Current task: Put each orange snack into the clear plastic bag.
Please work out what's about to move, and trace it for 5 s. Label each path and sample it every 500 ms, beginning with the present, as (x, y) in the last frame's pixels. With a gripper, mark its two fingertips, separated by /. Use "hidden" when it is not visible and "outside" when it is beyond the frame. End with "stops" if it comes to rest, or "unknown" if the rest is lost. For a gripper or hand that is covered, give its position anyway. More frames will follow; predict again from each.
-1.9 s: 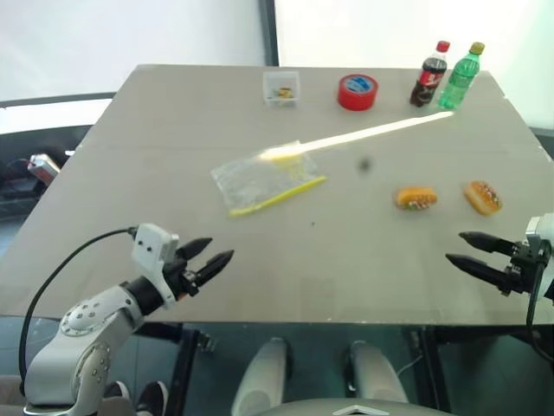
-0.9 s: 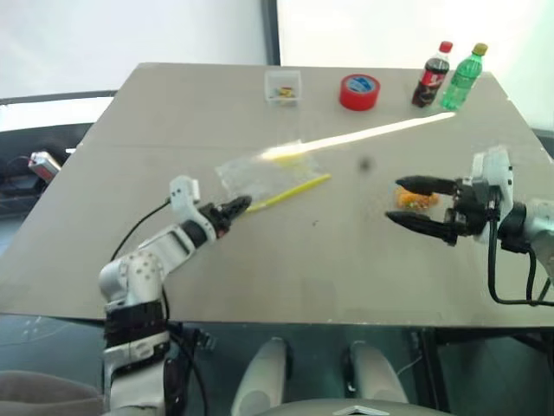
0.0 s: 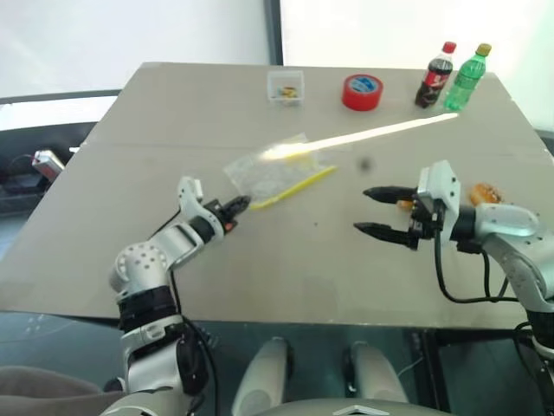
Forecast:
clear plastic bag with yellow zipper: (280, 172) (278, 171) (281, 171) (286, 177) (286, 179) (289, 182) (282, 178) (279, 166) (279, 157) (277, 159) (274, 158)
left gripper: (248, 197)/(250, 200) (243, 181)/(247, 185) (249, 173)/(253, 177) (249, 178)/(253, 182) (244, 179)/(248, 181) (252, 177)/(256, 179) (245, 178)/(250, 181) (254, 151)/(266, 162) (267, 137)/(285, 155) (265, 163)/(281, 183) (264, 162)/(276, 181)
right gripper: (363, 192)/(353, 224) (352, 195)/(343, 226) (353, 179)/(340, 207) (347, 185)/(334, 212) (338, 201)/(328, 229) (325, 176)/(318, 203) (323, 179)/(319, 190) (320, 165)/(318, 169) (314, 150)/(312, 154) (306, 150)/(304, 154) (292, 151)/(290, 155)

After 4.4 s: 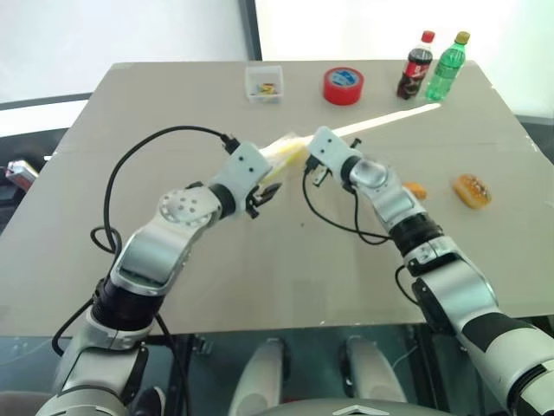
clear plastic bag with yellow zipper: (278, 159) (275, 159) (272, 158) (281, 164) (291, 170) (293, 172) stops
left gripper: (265, 163)/(282, 183) (264, 162)/(277, 181) (267, 171)/(271, 175) (266, 173)/(270, 177) (264, 176)/(269, 180) (265, 180)/(270, 183) (266, 183)/(270, 187) (266, 186)/(270, 189) (267, 188)/(272, 192) stops
right gripper: (309, 150)/(306, 154) (295, 150)/(292, 155) (284, 152)/(281, 156) (300, 154)/(295, 160) (316, 156)/(310, 163) (322, 159)/(319, 163) (327, 161)/(324, 164) (327, 166)/(325, 169) stops

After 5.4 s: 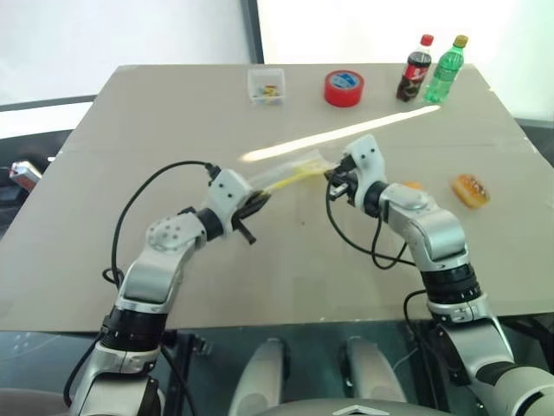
left gripper: (267, 191)/(272, 194) (270, 193)/(274, 197) (273, 199)/(278, 203) (275, 205)/(280, 209) (277, 212)/(282, 217) (281, 211)/(287, 216) (283, 210)/(289, 215) (289, 207)/(294, 212) (293, 201)/(298, 206) stops
right gripper: (327, 171)/(324, 174) (329, 176)/(325, 179) (326, 176)/(323, 179) (325, 176)/(322, 180) (328, 174)/(324, 177) (326, 174)/(323, 178) (321, 177)/(316, 183) (321, 177)/(309, 196) (320, 175)/(302, 205) (322, 166)/(300, 194) (321, 149)/(301, 169)

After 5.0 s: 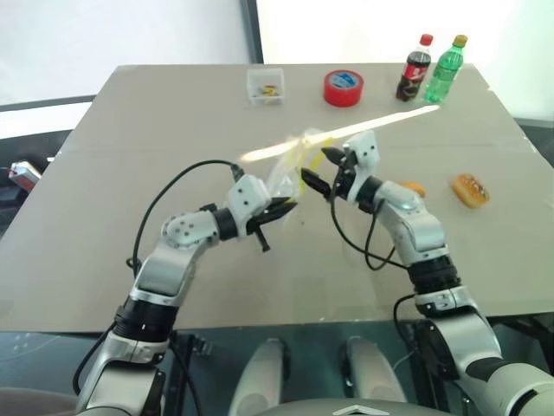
clear plastic bag with yellow zipper: (295, 171) (292, 166) (302, 172) (308, 176) (313, 179) (314, 184) (314, 185) (312, 186) (314, 186) (321, 184) (328, 181)
left gripper: (293, 198)/(298, 203) (289, 193)/(294, 198) (284, 187)/(289, 192) (283, 186)/(288, 191) (286, 186)/(291, 192) (292, 192)/(297, 198) (297, 194)/(302, 200) (302, 194)/(306, 200) (304, 194)/(309, 200) (303, 191)/(307, 197) (301, 189)/(305, 195)
right gripper: (321, 149)/(301, 169) (329, 152)/(307, 175) (346, 157)/(325, 184) (344, 158)/(330, 179) (332, 164)/(328, 168) (333, 173)/(329, 177) (328, 174)/(325, 181) (323, 175)/(320, 187) (328, 169)/(321, 195) (356, 160)/(342, 189) (383, 152)/(363, 184)

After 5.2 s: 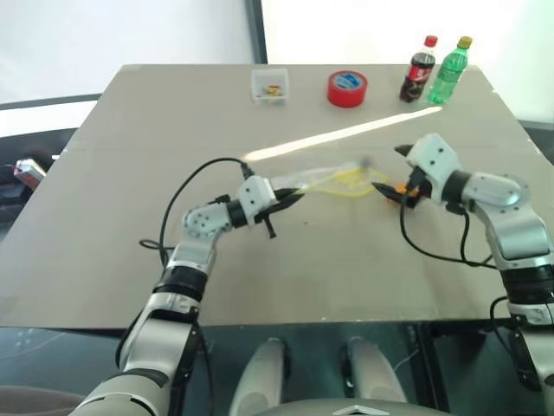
clear plastic bag with yellow zipper: (331, 180) (331, 178) (331, 178) (330, 176) (330, 174) (333, 171) (329, 174) (327, 167) (331, 161) stops
orange hot dog snack: (406, 194) (406, 195) (405, 200) (387, 188) (366, 172) (368, 172) (358, 177) (363, 154) (379, 140) (372, 137) (367, 144)
left gripper: (300, 188)/(305, 194) (299, 185)/(304, 190) (299, 185)/(304, 190) (300, 184)/(305, 190) (301, 183)/(306, 188) (306, 186)/(311, 191) (311, 193)/(317, 198) (315, 187)/(320, 192) (312, 174)/(318, 179) (312, 171)/(317, 175) (315, 178)/(320, 183)
right gripper: (394, 148)/(371, 182) (415, 171)/(397, 202) (411, 194)/(403, 210) (393, 185)/(388, 197) (373, 167)/(370, 179) (375, 169)/(372, 180) (365, 170)/(363, 181) (369, 146)/(368, 157) (387, 133)/(385, 142) (380, 129)/(378, 139) (374, 135)/(372, 145)

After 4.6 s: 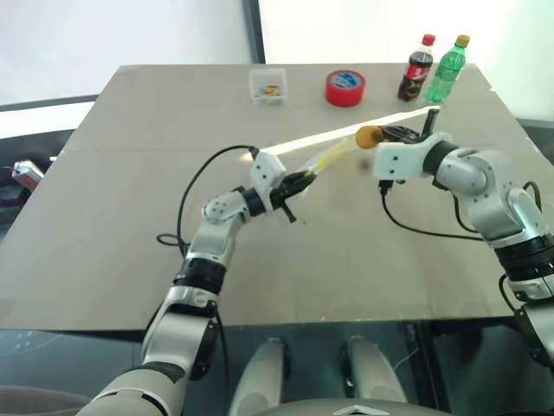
clear plastic bag with yellow zipper: (330, 160) (330, 164) (331, 169) (333, 167) (326, 161) (335, 170) (342, 175) (354, 181) (357, 179) (344, 162) (345, 164)
orange hot dog snack: (370, 137) (366, 146) (359, 164) (357, 160) (339, 162) (339, 169) (339, 178) (358, 195) (356, 192) (338, 174) (338, 176)
left gripper: (312, 171)/(317, 175) (315, 179)/(321, 185) (322, 184)/(327, 190) (324, 189)/(329, 195) (328, 191)/(332, 196) (332, 185)/(337, 191) (332, 181)/(336, 186) (336, 179)/(341, 183) (339, 178)/(344, 183) (324, 167)/(328, 172) (318, 166)/(323, 171)
right gripper: (377, 128)/(375, 139) (374, 137)/(371, 147) (364, 155)/(362, 165) (362, 151)/(360, 161) (344, 153)/(343, 164) (343, 159)/(342, 171) (347, 157)/(346, 183) (367, 147)/(374, 184) (371, 144)/(371, 186) (364, 127)/(353, 160) (367, 141)/(359, 159)

